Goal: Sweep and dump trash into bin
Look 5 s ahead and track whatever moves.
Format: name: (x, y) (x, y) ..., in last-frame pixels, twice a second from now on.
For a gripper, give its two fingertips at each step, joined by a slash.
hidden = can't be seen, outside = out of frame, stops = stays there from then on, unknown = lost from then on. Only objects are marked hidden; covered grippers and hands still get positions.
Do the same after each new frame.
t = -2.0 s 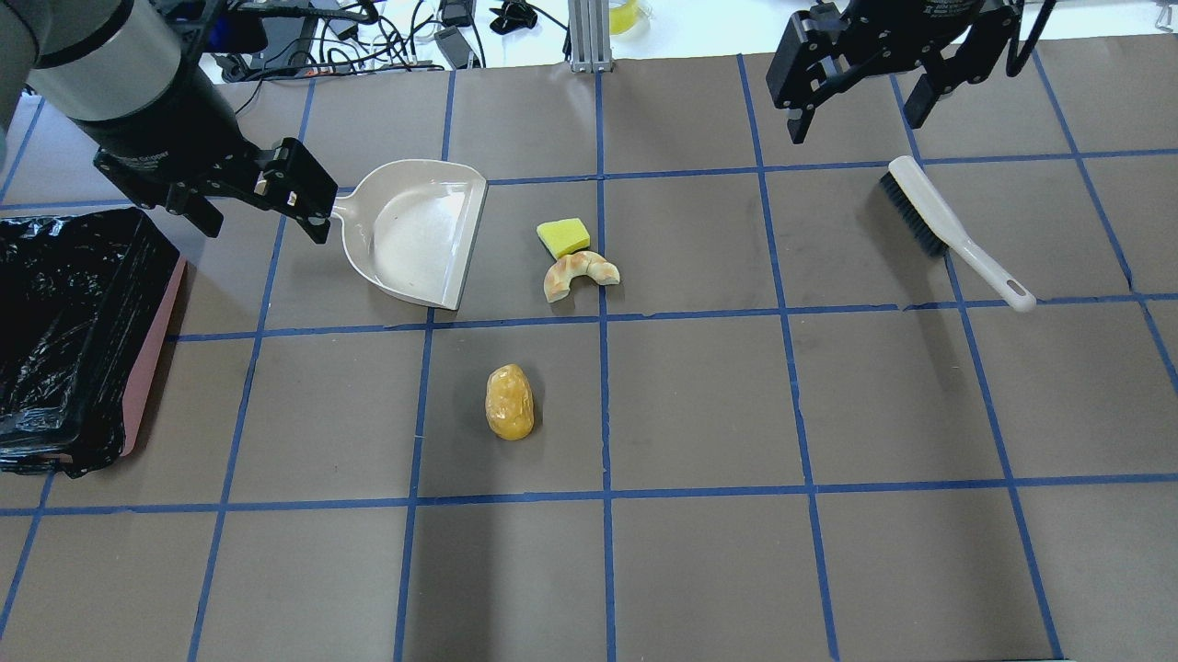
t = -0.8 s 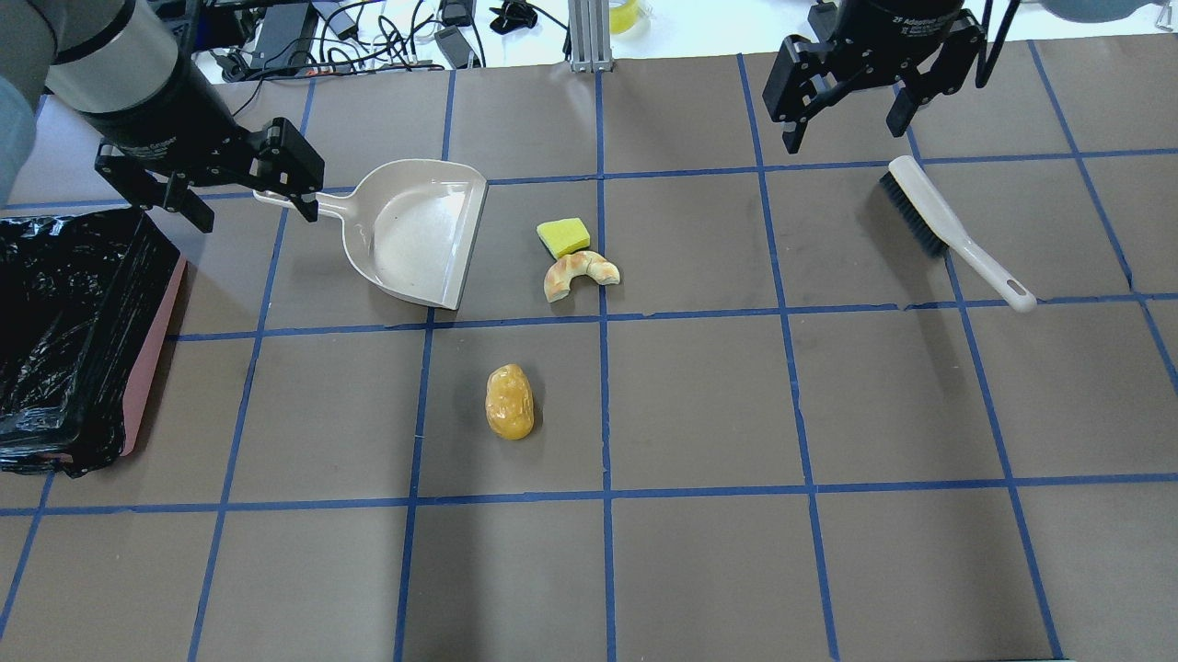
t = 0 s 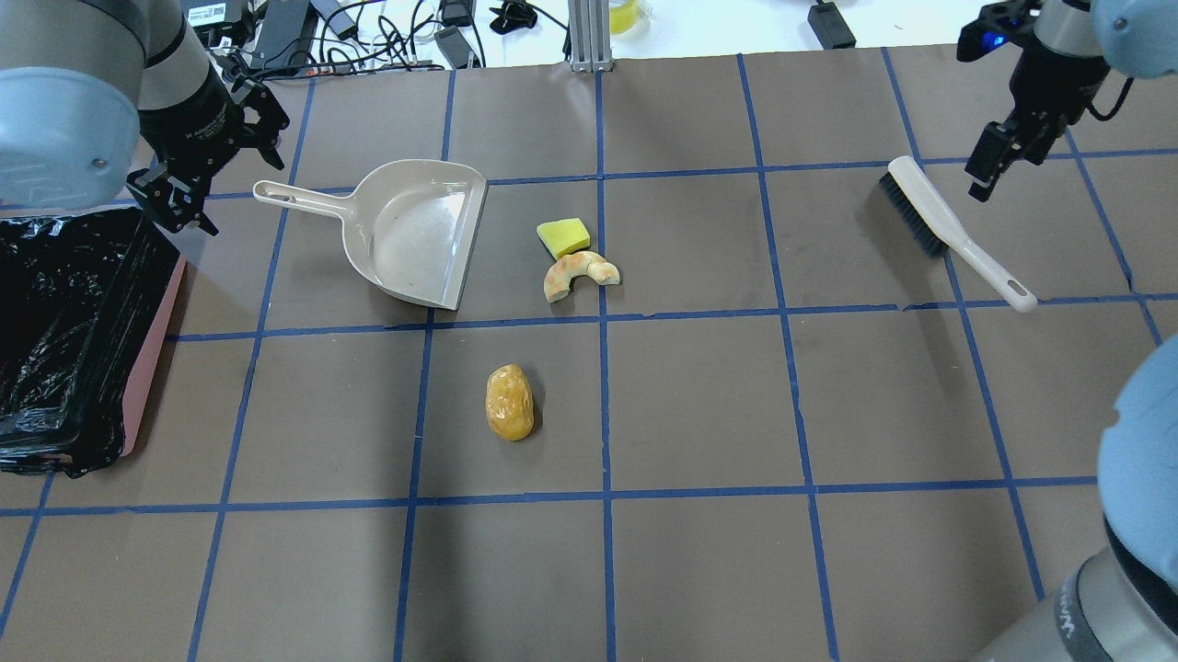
beige dustpan: (398, 228) (398, 228) (398, 228) (398, 228) (398, 228) (398, 228) (395, 219) (393, 210) (409, 209) (440, 236) (452, 254)
white hand brush with black bristles: (948, 228) (948, 228) (948, 228) (948, 228) (949, 228) (950, 228) (948, 224) (947, 220) (893, 219) (780, 234) (685, 264)
robot's left gripper: (216, 231)/(275, 171) (204, 232)/(237, 166) (226, 225)/(237, 160) (258, 217)/(263, 157) (282, 220)/(285, 164) (306, 233)/(307, 180) (309, 238)/(311, 188) (310, 222)/(311, 203) (317, 202)/(319, 181) (352, 210)/(360, 190) (364, 234)/(372, 216)
robot's right gripper: (976, 197)/(1028, 164) (971, 275)/(1013, 243) (973, 297)/(1016, 264) (976, 296)/(1019, 268) (995, 297)/(1021, 281) (998, 297)/(1021, 284) (1001, 295)/(1015, 287) (1001, 287)/(1018, 279) (943, 283)/(963, 277) (789, 310)/(812, 308) (673, 342)/(694, 346)

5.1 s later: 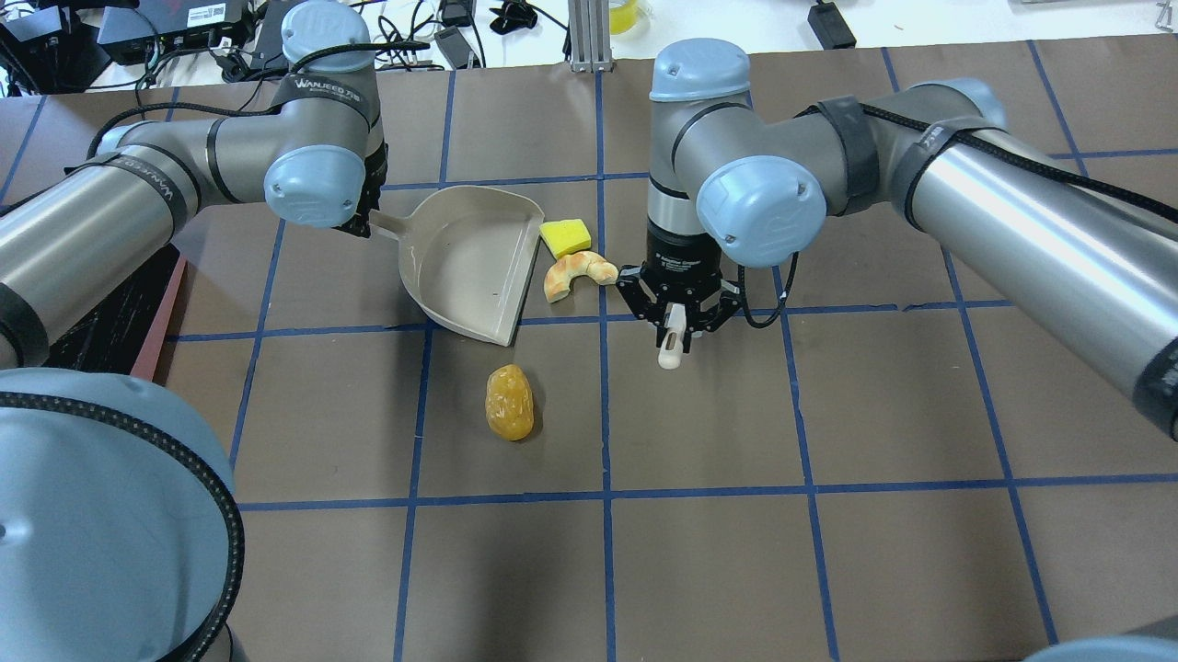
beige dustpan: (453, 256) (455, 256) (455, 256) (455, 254) (455, 253) (455, 252) (455, 252) (455, 252) (456, 252) (442, 248) (385, 267)
white hand brush with black bristles: (675, 267) (600, 279) (522, 262) (510, 243) (541, 236) (556, 247) (534, 265) (521, 255) (564, 227) (628, 237) (658, 296)
yellow and green sponge: (565, 235) (552, 236) (477, 226) (474, 225) (473, 224) (473, 224) (473, 224) (473, 224) (476, 224) (463, 221) (405, 241)
curved croissant: (580, 274) (572, 275) (534, 280) (527, 301) (525, 309) hidden hidden (504, 318) (504, 317) (496, 305) (440, 317)
robot's left gripper: (364, 235)/(372, 216) (366, 235)/(374, 217) (365, 235)/(373, 216) (365, 234)/(372, 216) (365, 232)/(372, 214) (365, 232)/(373, 214) (365, 233)/(372, 214) (365, 233)/(373, 215) (367, 234)/(374, 215) (363, 243)/(369, 225) (286, 261)/(293, 242)
robot's right gripper: (664, 345)/(686, 349) (584, 358)/(604, 363) (491, 338)/(512, 343) (463, 320)/(483, 325) (525, 295)/(546, 298) (554, 341)/(575, 345) (502, 346)/(522, 352) (463, 329)/(483, 335) (525, 304)/(546, 309) (605, 316)/(627, 321) (627, 366)/(650, 371)

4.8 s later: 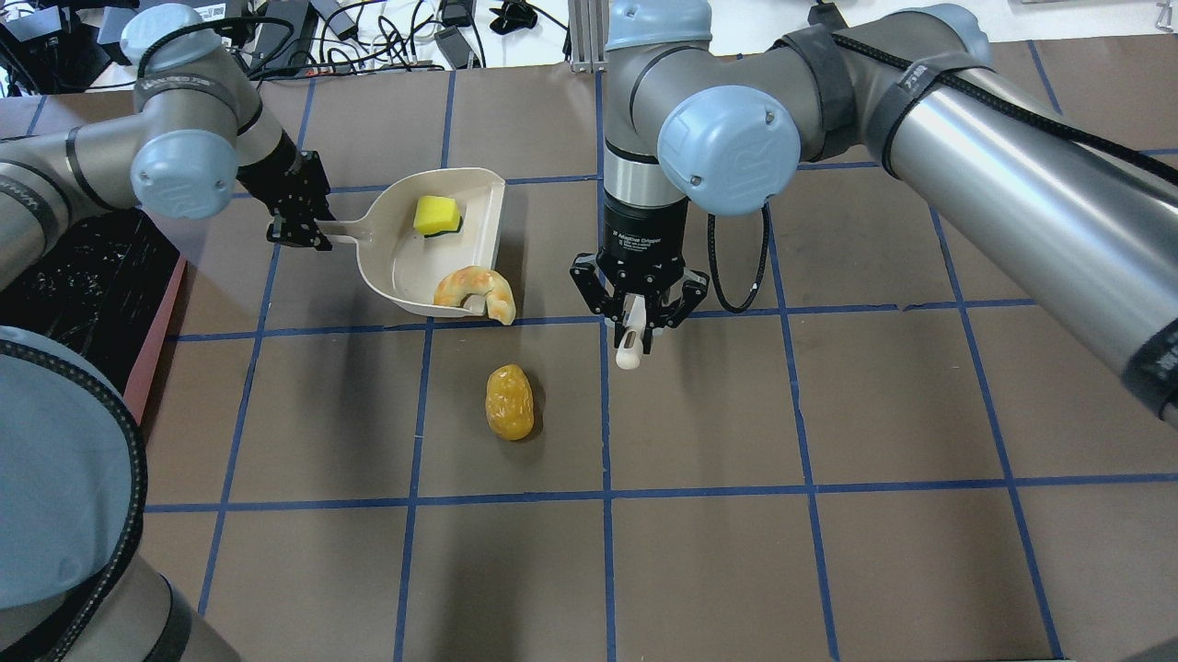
beige dustpan: (416, 241) (349, 297) (332, 324) (346, 329) (371, 336) (379, 380) (379, 379) (378, 374) (377, 370) (374, 357) (343, 298)
white hand brush with black bristles: (648, 259) (669, 340) (613, 422) (573, 478) (554, 474) (531, 464) (502, 444) (472, 424) (442, 404) (502, 343) (698, 256)
yellow and green sponge: (436, 215) (369, 271) (353, 296) (365, 299) (386, 303) (402, 347) (391, 358) (378, 367) (364, 376) (358, 363) (325, 303)
curved croissant: (475, 292) (399, 346) (391, 375) (423, 377) (442, 388) (451, 434) hidden hidden hidden (398, 397) (365, 344)
golden-brown potato: (510, 401) (510, 401) (510, 401) hidden hidden hidden hidden hidden hidden (396, 313) (362, 258)
robot's left gripper: (329, 250)/(334, 231) (251, 299)/(259, 280) (215, 326)/(225, 306) (247, 344)/(251, 323) (274, 348)/(277, 326) (287, 387)/(293, 364) (291, 391)/(297, 369) (290, 387)/(295, 364) (286, 379)/(292, 356) (284, 369)/(289, 346) (241, 314)/(247, 290)
robot's right gripper: (621, 345)/(644, 349) (629, 418)/(652, 425) (564, 519)/(587, 528) (527, 554)/(548, 566) (510, 551)/(530, 562) (483, 541)/(503, 551) (442, 523)/(462, 533) (384, 498)/(404, 507) (391, 490)/(412, 497) (466, 429)/(488, 434) (656, 343)/(680, 347)

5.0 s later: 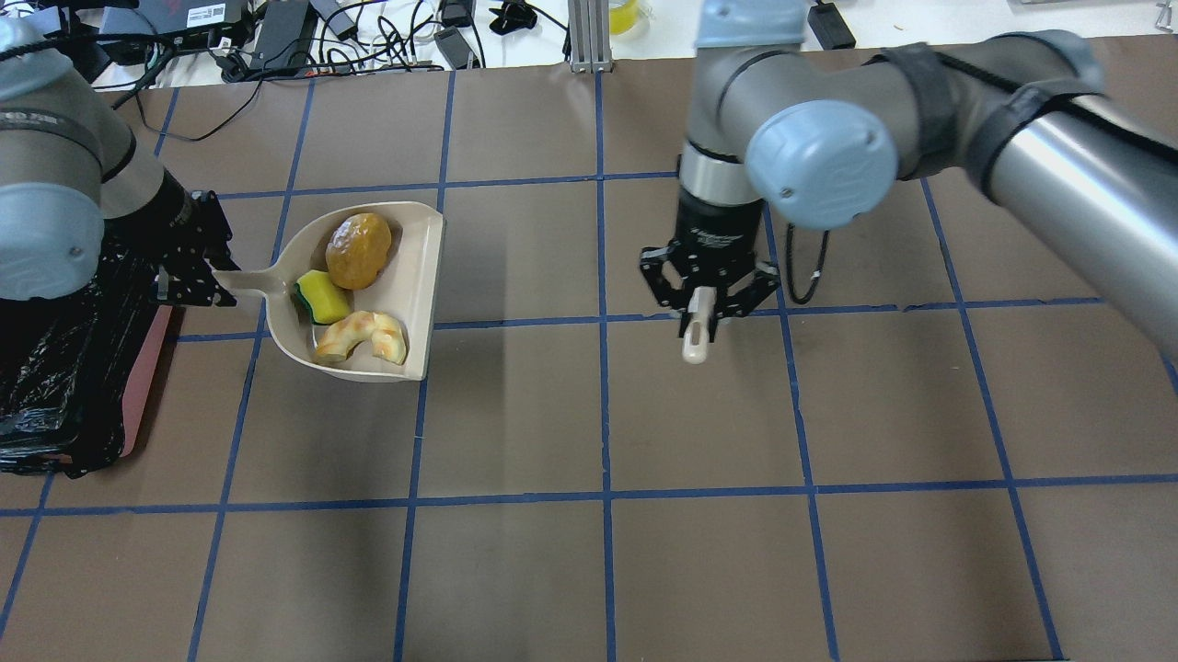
beige dustpan: (339, 291) (202, 266) (69, 279) (23, 278) (13, 270) (12, 244) (10, 211) (6, 181) (4, 172) (8, 173) (13, 174)
white hand brush with black bristles: (722, 246) (859, 235) (941, 219) (948, 223) (946, 234) stops
yellow and green sponge: (320, 296) (189, 270) (43, 278) hidden hidden hidden (47, 365) stops
curved croissant: (361, 336) (222, 316) (62, 328) hidden hidden hidden hidden (17, 390) stops
golden-brown potato: (357, 250) (230, 221) (82, 228) hidden hidden hidden hidden hidden hidden hidden hidden
robot's left gripper: (235, 307)/(241, 284) (121, 270)/(128, 246) outside outside outside outside outside outside outside outside outside
robot's right gripper: (680, 336)/(703, 340) (881, 308)/(904, 308) (962, 301)/(984, 301) (969, 299)/(989, 299) (964, 306)/(984, 307) (962, 316)/(982, 317) (951, 302)/(997, 304) (972, 252)/(1045, 252) (1042, 175)/(1138, 168) (957, 160)/(1063, 148) (852, 164)/(958, 159)

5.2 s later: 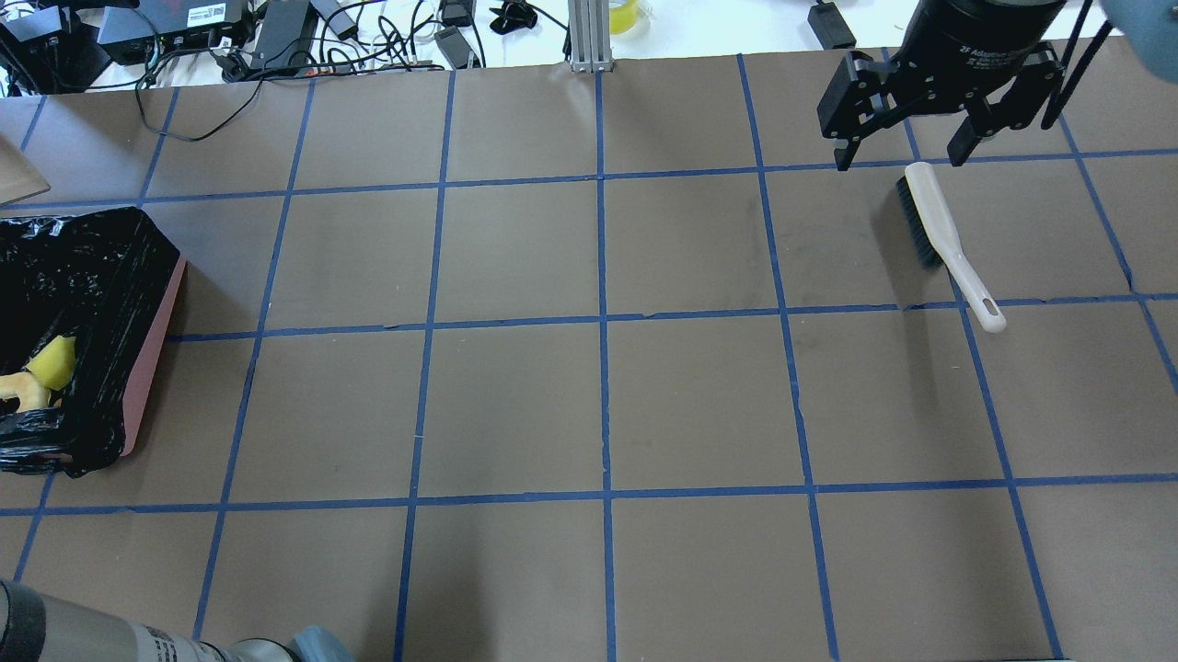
beige dustpan: (15, 175) (19, 177) (32, 175) (80, 166) (160, 158) (260, 149) (346, 165) (380, 187) (400, 209) (402, 218) (403, 223)
robot's left gripper: outside outside outside outside (30, 107)/(44, 82) (145, 125)/(153, 100) (251, 166)/(255, 143) (313, 197)/(314, 176) (313, 220)/(316, 200) (316, 227)/(320, 208) (319, 233)/(322, 214)

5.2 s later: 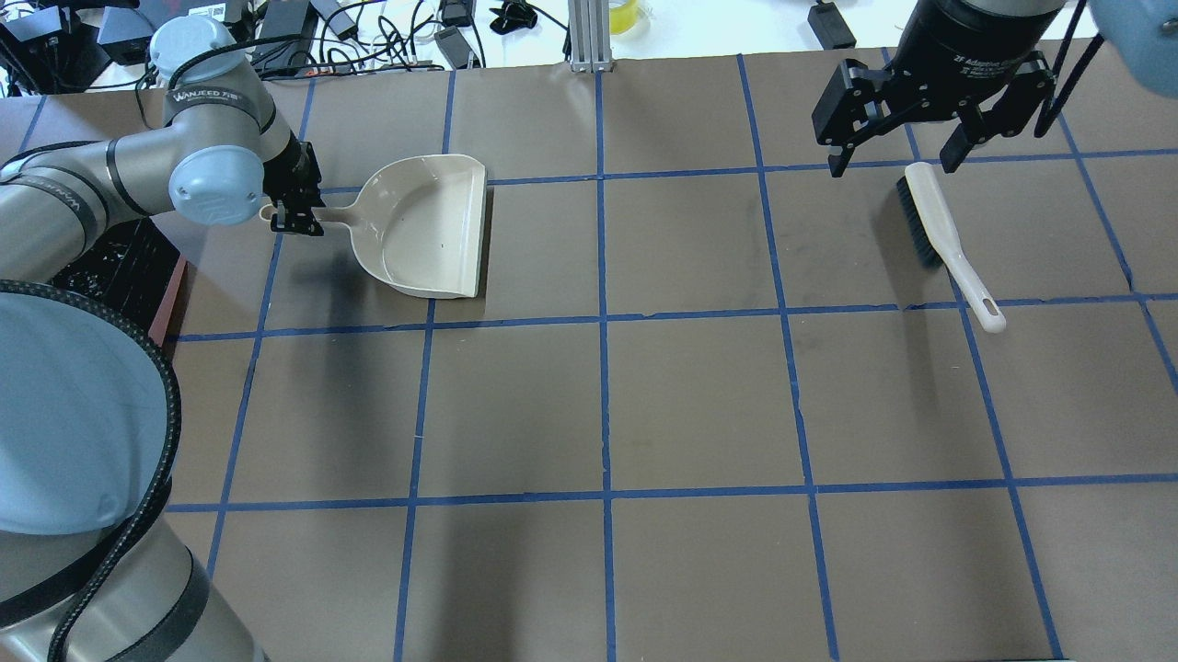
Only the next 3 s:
robot's left gripper: (319, 235)/(322, 216) (317, 233)/(320, 214) (312, 232)/(318, 203) (300, 213)/(313, 182) (233, 177)/(289, 139) (246, 214)/(323, 182) (235, 210)/(325, 181)

